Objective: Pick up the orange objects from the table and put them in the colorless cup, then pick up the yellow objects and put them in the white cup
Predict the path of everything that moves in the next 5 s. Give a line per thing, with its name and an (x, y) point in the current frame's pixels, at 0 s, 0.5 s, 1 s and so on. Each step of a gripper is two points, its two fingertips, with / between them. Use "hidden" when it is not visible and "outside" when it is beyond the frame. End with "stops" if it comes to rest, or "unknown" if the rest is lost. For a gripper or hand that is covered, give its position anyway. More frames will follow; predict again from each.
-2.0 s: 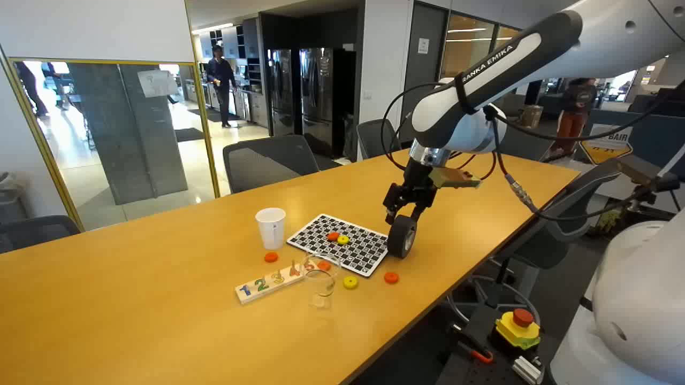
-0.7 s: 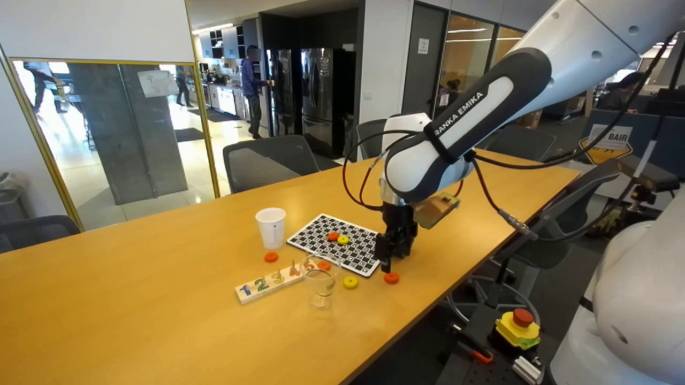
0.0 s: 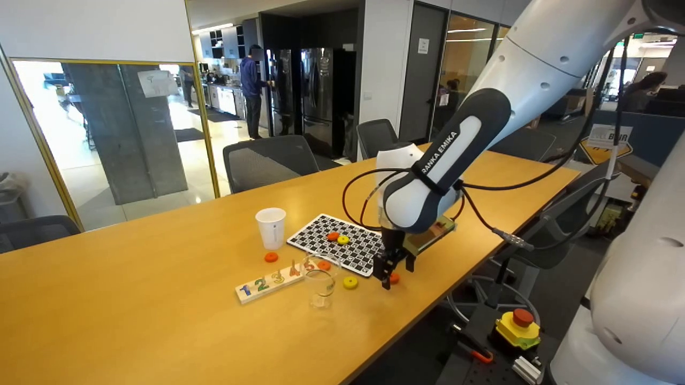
gripper: (408, 271)/(387, 287) (406, 272)/(383, 287) (405, 274)/(380, 285) (404, 275)/(378, 283) (404, 275)/(378, 283) (405, 277)/(379, 285) (405, 276)/(380, 285) (405, 274)/(380, 283) (404, 272)/(379, 282) (397, 277)/(385, 282) (392, 269)/(381, 275)

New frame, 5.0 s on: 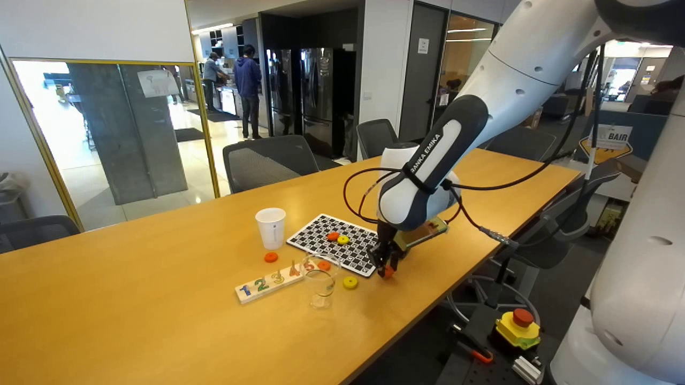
orange ring: (387, 272) (358, 247) (336, 241) (325, 249) (323, 259) (318, 286) (321, 301) stops
gripper: (392, 269)/(381, 275) (362, 240)/(353, 248) (337, 236)/(330, 245) (326, 245)/(321, 255) (323, 253)/(320, 264) (325, 250)/(321, 269) (331, 236)/(330, 262) (349, 234)/(351, 260) (354, 241)/(360, 267) (349, 255)/(358, 280) (347, 266)/(358, 290)

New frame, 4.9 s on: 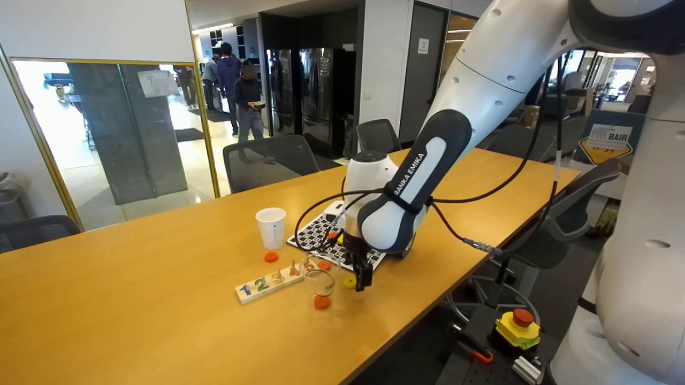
yellow ring: (350, 282) (350, 282) (350, 282) (350, 282) (350, 282) (349, 281) (349, 275) (336, 229) (310, 199) (284, 203) (272, 204)
gripper: (348, 265)/(359, 290) (344, 267)/(356, 290) (344, 268)/(356, 290) (344, 269)/(357, 290) (344, 271)/(357, 293) (345, 275)/(354, 291) (347, 274)/(352, 283) (336, 225)/(341, 234) (308, 196)/(311, 205) (282, 201)/(286, 209) (270, 202)/(274, 209)

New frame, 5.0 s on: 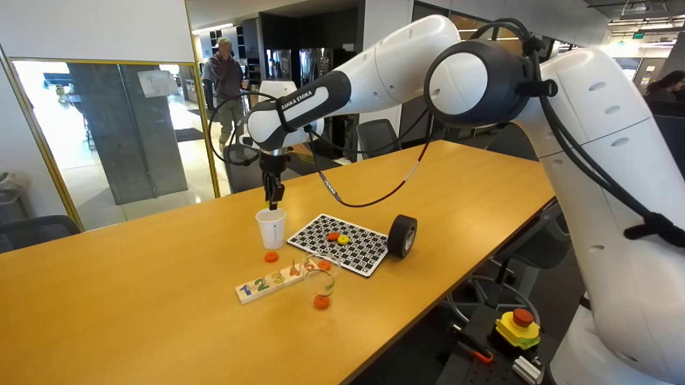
gripper: (270, 202)/(274, 209) (270, 202)/(277, 212) (271, 201)/(272, 215) (271, 202)/(258, 217) (285, 219)/(262, 233) (297, 238)/(267, 247) (292, 247)/(261, 250) (292, 251)/(261, 254) stops

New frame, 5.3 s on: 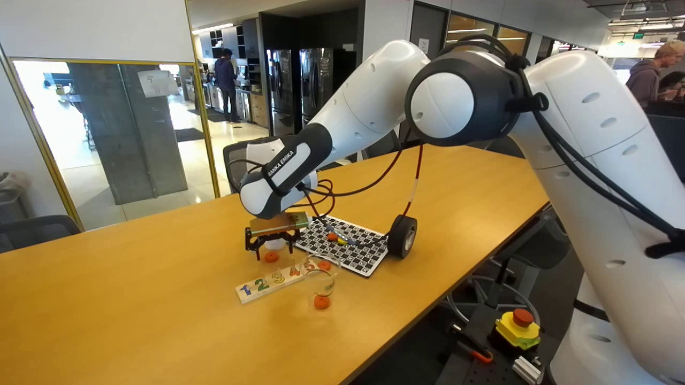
orange ring: (271, 257) (271, 257) (271, 257) (271, 257) (275, 253) (283, 245) (296, 236) (308, 234) (314, 253) (319, 262) (321, 282)
gripper: (290, 252)/(260, 258) (287, 253)/(258, 259) (286, 253)/(257, 259) (283, 255)/(259, 260) (279, 256)/(266, 259) (290, 247)/(278, 253) (302, 227)/(290, 234) (313, 230)/(302, 239) (317, 251)/(307, 261) (323, 253)/(314, 262) (327, 249)/(315, 262)

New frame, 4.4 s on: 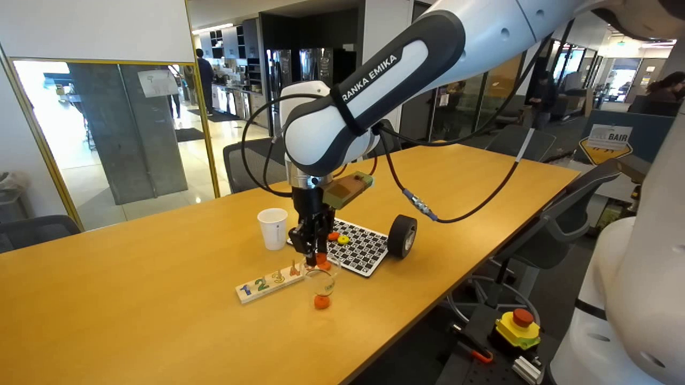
orange ring: (319, 258) (321, 278) (322, 295) stops
gripper: (322, 254)/(313, 263) (326, 250)/(316, 261) (331, 241)/(313, 259) (352, 213)/(337, 229) (363, 202)/(350, 218) (354, 210)/(343, 226) (348, 215)/(336, 231) (344, 216)/(332, 232) (341, 221)/(329, 237) (340, 226)/(327, 241) (340, 227)/(327, 242)

